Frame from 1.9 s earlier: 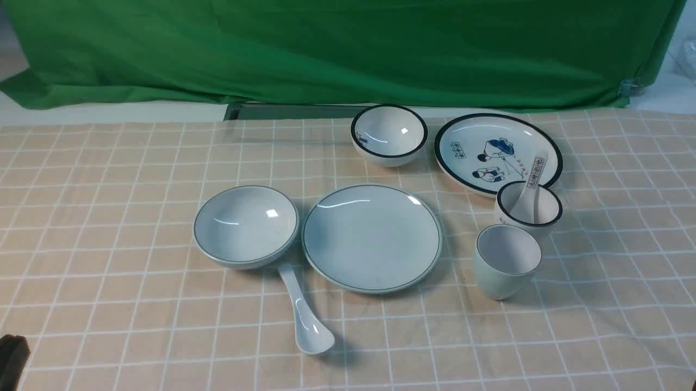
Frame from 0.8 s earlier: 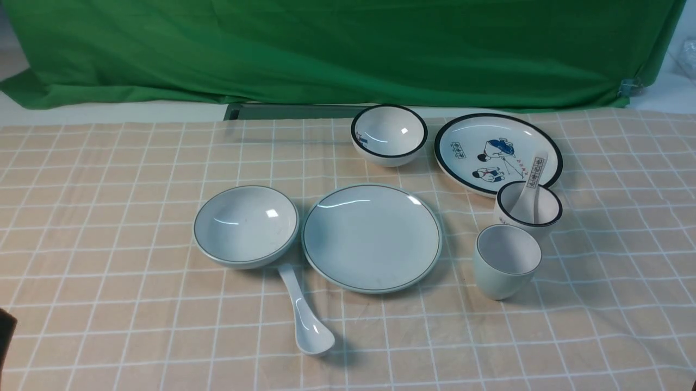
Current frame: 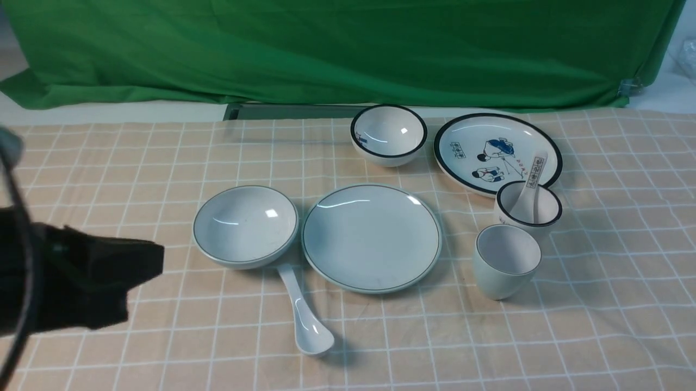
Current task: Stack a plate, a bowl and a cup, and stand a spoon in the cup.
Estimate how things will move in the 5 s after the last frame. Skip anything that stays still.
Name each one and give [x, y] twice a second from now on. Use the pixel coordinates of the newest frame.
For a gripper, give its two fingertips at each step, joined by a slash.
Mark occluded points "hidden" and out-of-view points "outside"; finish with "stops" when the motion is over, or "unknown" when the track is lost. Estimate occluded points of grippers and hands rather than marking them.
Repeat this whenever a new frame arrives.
pale bowl with thin rim: [246, 227] [246, 227] [246, 227] [310, 216] [369, 216] [380, 226] stops
plain pale cup: [507, 261] [507, 261] [507, 261] [507, 261] [507, 261] [507, 261] [507, 261] [507, 261] [509, 255] [410, 199] [396, 215]
robot's left gripper: [154, 254]/[155, 254] [246, 245]/[250, 249] [253, 252]/[270, 278] [258, 242]/[259, 244] [393, 255]/[394, 258] [389, 267]/[395, 283] [387, 158]/[405, 178] [217, 214]/[217, 214] [164, 256]/[164, 256] [166, 272]/[166, 272] [167, 276]/[167, 276]
robot's right gripper: outside outside outside outside outside outside [614, 294]/[634, 282] [476, 266]/[504, 246] [476, 270]/[482, 266] [380, 207]/[386, 203] [367, 230]/[381, 222]

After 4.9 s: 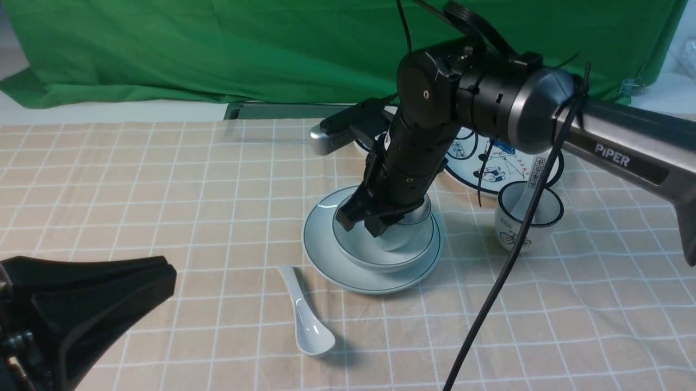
plain white ceramic spoon: [306, 312] [306, 312] [306, 312] [306, 311] [311, 304] [331, 254] [389, 164] [373, 162] [377, 181] stops
robot's left gripper: [167, 276]/[167, 276] [148, 275]/[148, 275] [112, 273]/[112, 273] [117, 263]/[117, 263] [118, 264]/[118, 264] [118, 264]/[118, 264] [118, 264]/[118, 264] [118, 264]/[118, 264] [120, 266]/[120, 266] [44, 273]/[44, 274] [119, 335]/[119, 335]
robot's right gripper: [371, 229]/[378, 225] [356, 187]/[386, 171] [270, 289]/[297, 270] [273, 292]/[299, 276] [287, 295]/[302, 286] [298, 210]/[310, 200] [360, 114]/[373, 109] [355, 140]/[367, 136] [353, 145]/[383, 134] [532, 181]/[538, 178] [668, 253]/[674, 248]

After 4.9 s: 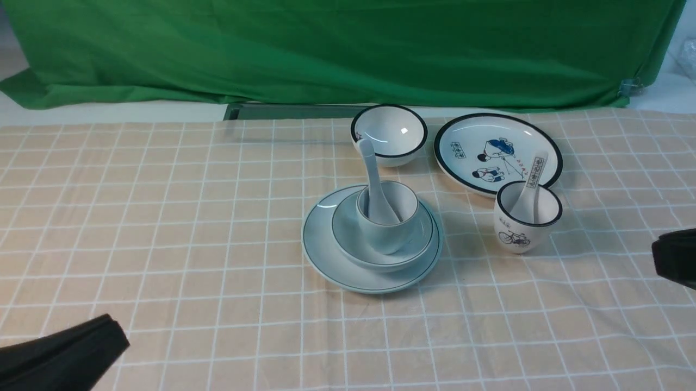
robot's left gripper: [115, 331]/[115, 331] [125, 342]/[125, 342] [125, 341]/[125, 341] [125, 341]/[125, 341] [38, 293]/[38, 293] [23, 347]/[24, 347] stops
robot's right gripper: [662, 253]/[667, 249] outside outside outside outside outside outside stops

